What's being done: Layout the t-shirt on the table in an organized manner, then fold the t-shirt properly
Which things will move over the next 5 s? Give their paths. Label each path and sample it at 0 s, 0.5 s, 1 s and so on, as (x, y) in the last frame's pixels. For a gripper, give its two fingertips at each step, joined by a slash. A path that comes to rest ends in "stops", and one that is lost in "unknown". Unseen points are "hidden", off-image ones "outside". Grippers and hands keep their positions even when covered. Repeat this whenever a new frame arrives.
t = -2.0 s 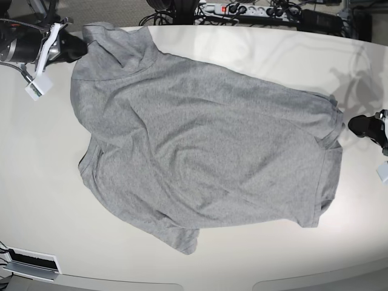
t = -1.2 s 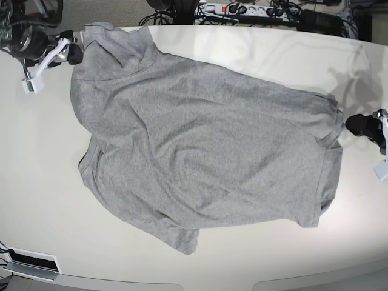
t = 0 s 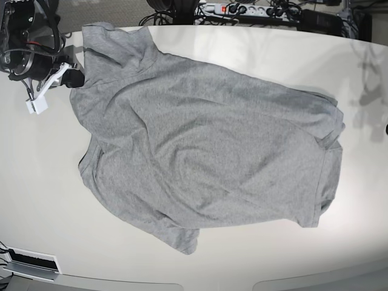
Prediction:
grey t-shirt: (199, 142) (199, 142) (200, 142) (200, 142) (200, 142) (200, 142) (200, 142) (200, 142) (201, 143) (205, 144) (211, 158)
robot's left gripper: outside (379, 91)/(371, 92) (381, 111)/(371, 114) (359, 111)/(346, 111) (351, 111)/(343, 111) (354, 112)/(354, 112) (368, 117)/(354, 120) (344, 112)/(330, 113) (338, 115)/(338, 115) (363, 125)/(363, 124) (374, 136)/(374, 135)
robot's right gripper: (86, 83)/(85, 83) (87, 79)/(85, 80) (92, 84)/(91, 84) (92, 86)/(90, 87) (93, 86)/(91, 87) (92, 87)/(90, 87) (92, 86)/(91, 86) (92, 86)/(91, 86) (93, 88)/(91, 88) (83, 109)/(81, 110) (63, 117)/(61, 119)

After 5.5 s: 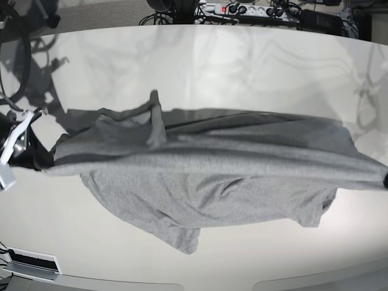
grey t-shirt: (216, 171) (217, 221) (203, 184) (189, 146) (188, 130) (189, 127) (192, 220) (188, 211) (183, 159) (182, 150) (182, 150)
robot's left gripper: outside outside (357, 206)/(357, 206) (332, 103)/(331, 102) (357, 81)/(356, 81) (357, 79)/(357, 79) outside (373, 201)/(372, 201) (356, 144)/(356, 143) (371, 149)/(359, 142) (362, 146)/(350, 140)
robot's right gripper: (54, 165)/(52, 167) (1, 267)/outside (39, 150)/(37, 152) (46, 88)/(45, 89) (36, 73)/(34, 75) (48, 67)/(46, 69) outside (40, 155)/(38, 156) (51, 103)/(50, 105) (64, 86)/(50, 105) (108, 71)/(108, 72)

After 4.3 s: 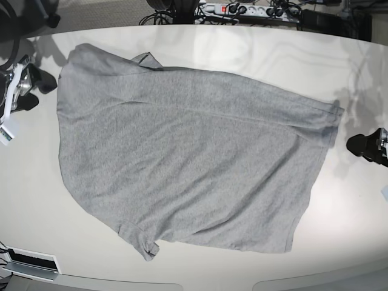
grey t-shirt: (182, 150) (182, 150) (182, 150) (182, 150) (182, 150) (182, 150) (182, 150) (180, 155) (180, 159) stops
robot's right gripper: (55, 84)/(40, 102) (84, 80)/(83, 81) (148, 46)/(148, 47) (121, 71)/(120, 71) (114, 74)/(113, 75) (119, 81)/(112, 88) (128, 71)/(111, 89) (102, 92)/(100, 94) (93, 114)/(91, 116) (111, 128)/(101, 137) (140, 89)/(132, 100)

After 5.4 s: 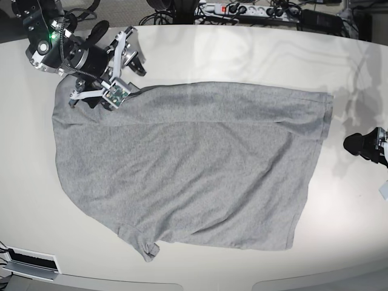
grey t-shirt: (181, 161) (181, 161) (181, 161) (180, 157) (180, 148) (182, 140) stops
robot's left gripper: (362, 147)/(350, 140) (362, 147)/(350, 140) (362, 147)/(350, 140) (361, 147)/(350, 140) (362, 147)/(350, 140) (361, 147)/(350, 140) (361, 147)/(350, 140) (338, 146)/(338, 146) (307, 131)/(307, 131) (296, 123)/(296, 123) (294, 123)/(294, 123)
robot's right gripper: (147, 72)/(129, 94) (153, 78)/(134, 96) (140, 87)/(128, 97) (128, 81)/(127, 83) (144, 27)/(144, 30) (165, 8)/(157, 35) (108, 98)/(107, 99) (103, 84)/(102, 85) (100, 88)/(100, 89) (99, 95)/(99, 96) (100, 101)/(99, 101)

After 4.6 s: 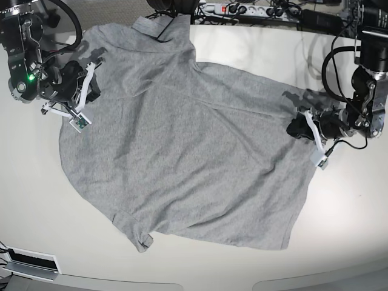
grey t-shirt: (181, 138) (181, 139) (179, 152) (182, 155) (184, 159) (183, 159) (183, 159) (183, 159) (183, 158) (181, 154) (180, 147)
robot's left gripper: (296, 121)/(295, 121) (291, 124)/(290, 124) (294, 137)/(293, 137) (307, 158)/(307, 158) (292, 163)/(292, 163) (283, 137)/(283, 137) (278, 122)/(278, 122) stops
robot's right gripper: (100, 94)/(99, 95) (102, 103)/(102, 104) (87, 124)/(87, 125) (71, 160)/(70, 160) (102, 135)/(102, 135) (131, 71)/(131, 72) (132, 65)/(132, 66) (133, 76)/(133, 76) (124, 70)/(124, 71) (120, 39)/(119, 40) (110, 40)/(109, 40)

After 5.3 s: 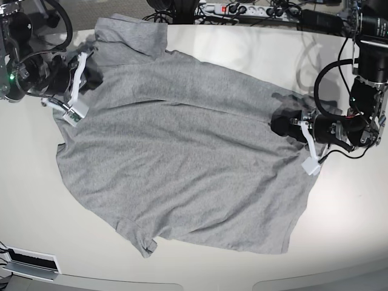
grey t-shirt: (180, 147) (178, 147) (170, 143) (170, 143) (170, 142) (170, 142) (172, 141) (176, 138) (179, 135) (181, 133) (182, 132)
robot's left gripper: (279, 123)/(279, 122) (300, 136)/(300, 136) (302, 120)/(301, 120) (302, 109)/(301, 109) (325, 108)/(313, 110) (310, 96)/(299, 99) (307, 84)/(307, 84) (325, 85)/(325, 85) (331, 88)/(330, 88) (330, 90)/(329, 90) (332, 92)/(331, 92)
robot's right gripper: (104, 79)/(103, 80) (91, 83)/(90, 84) (63, 79)/(63, 79) (73, 79)/(62, 85) (92, 97)/(79, 104) (73, 122)/(60, 128) (52, 92)/(39, 95) (65, 78)/(45, 79) (84, 73)/(66, 71) (104, 50)/(89, 51) (96, 56)/(94, 57)

